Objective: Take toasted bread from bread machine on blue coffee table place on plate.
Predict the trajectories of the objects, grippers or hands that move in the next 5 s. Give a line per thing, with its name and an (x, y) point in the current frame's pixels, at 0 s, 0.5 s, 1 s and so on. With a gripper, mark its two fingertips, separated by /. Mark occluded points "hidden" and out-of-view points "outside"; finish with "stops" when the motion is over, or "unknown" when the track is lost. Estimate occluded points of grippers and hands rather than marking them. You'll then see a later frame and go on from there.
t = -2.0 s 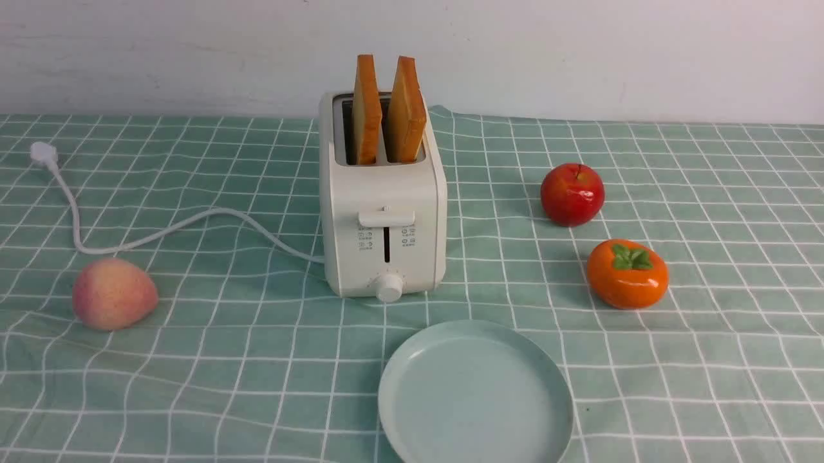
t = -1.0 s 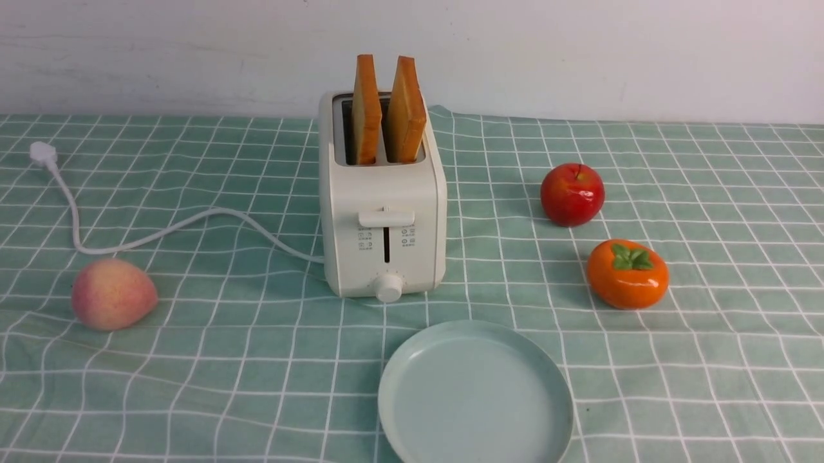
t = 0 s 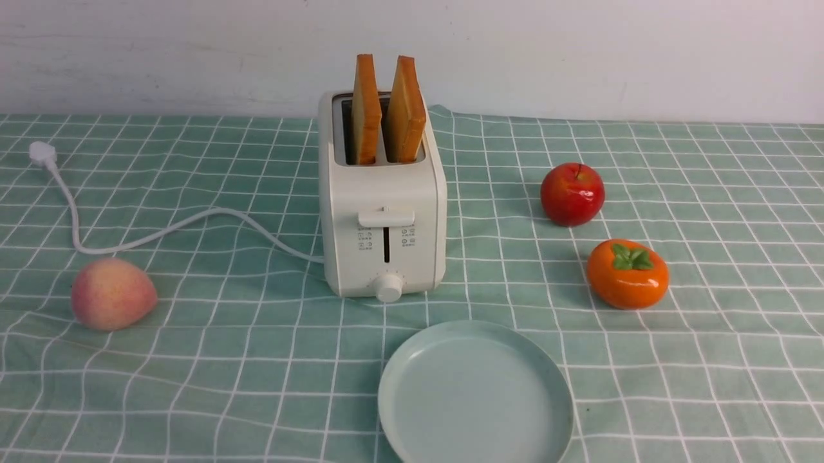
toast slice: (407, 114) (407, 114) (407, 114) (407, 114) (411, 66) (599, 108) (449, 375) (469, 395) (471, 400) stops
robot's left gripper: outside outside (159, 354)/(191, 343) (147, 370)/(180, 361) (143, 377)/(175, 369) (151, 378)/(183, 370) (161, 389)/(193, 380) (216, 293)/(242, 278) (275, 74)/(317, 49) (336, 74)/(382, 66) (355, 106)/(381, 105)
robot's right gripper: outside outside (538, 134)/(564, 137) (397, 104)/(439, 104) (431, 48)/(443, 47) (641, 88)/(657, 87) (466, 375)/(478, 375) (510, 329)/(564, 309) (613, 341)/(655, 311) (644, 377)/(690, 346) (645, 377)/(691, 346)

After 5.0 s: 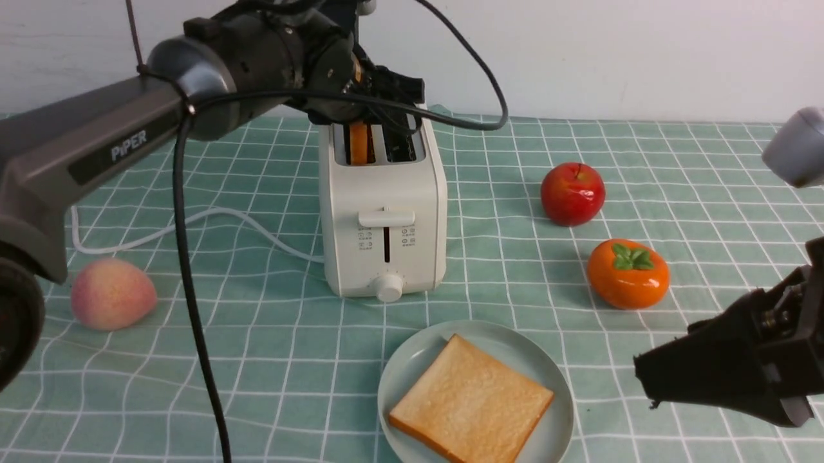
toast slice: (359, 111) (255, 72) (497, 331) (474, 362) (465, 374) stops
robot's left gripper: (355, 106)/(381, 105) (244, 13)/(257, 13) (473, 287)/(482, 284) (421, 339)/(468, 324) (266, 322)/(310, 313) outside outside outside (16, 454)/(16, 454) outside outside
robot's right gripper: (645, 377)/(691, 346) (645, 377)/(690, 347) (628, 431)/(673, 405) (629, 432)/(672, 406) (701, 380)/(701, 380) (818, 392)/(818, 392) outside stops

